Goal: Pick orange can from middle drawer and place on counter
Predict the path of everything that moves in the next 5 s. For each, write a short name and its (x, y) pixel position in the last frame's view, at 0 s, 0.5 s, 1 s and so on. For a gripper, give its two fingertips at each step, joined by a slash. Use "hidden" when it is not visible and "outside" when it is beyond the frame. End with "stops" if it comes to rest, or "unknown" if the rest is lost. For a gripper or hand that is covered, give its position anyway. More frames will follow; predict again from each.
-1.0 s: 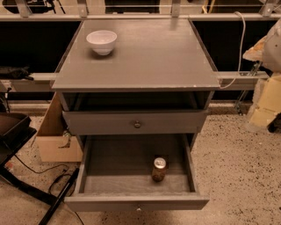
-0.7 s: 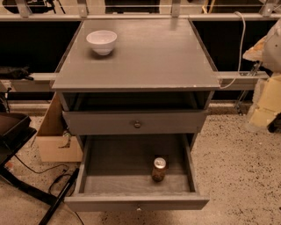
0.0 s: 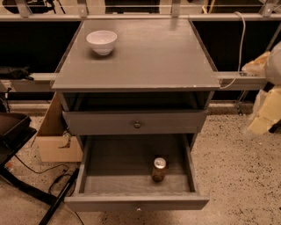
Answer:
robot gripper: (243, 69)/(245, 133) (224, 96)/(224, 152) (209, 119)/(205, 165) (204, 121)/(200, 166) (193, 127)/(190, 170) (183, 137)/(182, 178) (173, 142)/(170, 182) (165, 144)/(159, 182) (160, 144)/(154, 180) (158, 149)/(153, 175) (155, 154)/(153, 169)

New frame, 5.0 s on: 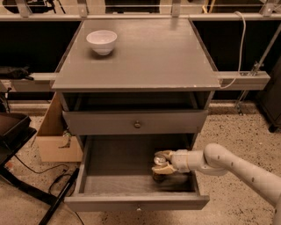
orange can: (160, 168) (158, 164) (159, 137) (161, 99) (162, 60) (169, 54) (175, 53) (180, 55) (182, 55) (181, 58) (180, 60)
robot gripper: (155, 154)/(153, 169) (152, 150)/(150, 166) (151, 121)/(149, 138) (151, 79)/(149, 97) (153, 39)/(148, 53) (163, 35)/(156, 47) (170, 36)/(163, 46) (177, 38)/(169, 48) (180, 39)/(171, 49) (183, 37)/(170, 50) (194, 33)/(167, 55)

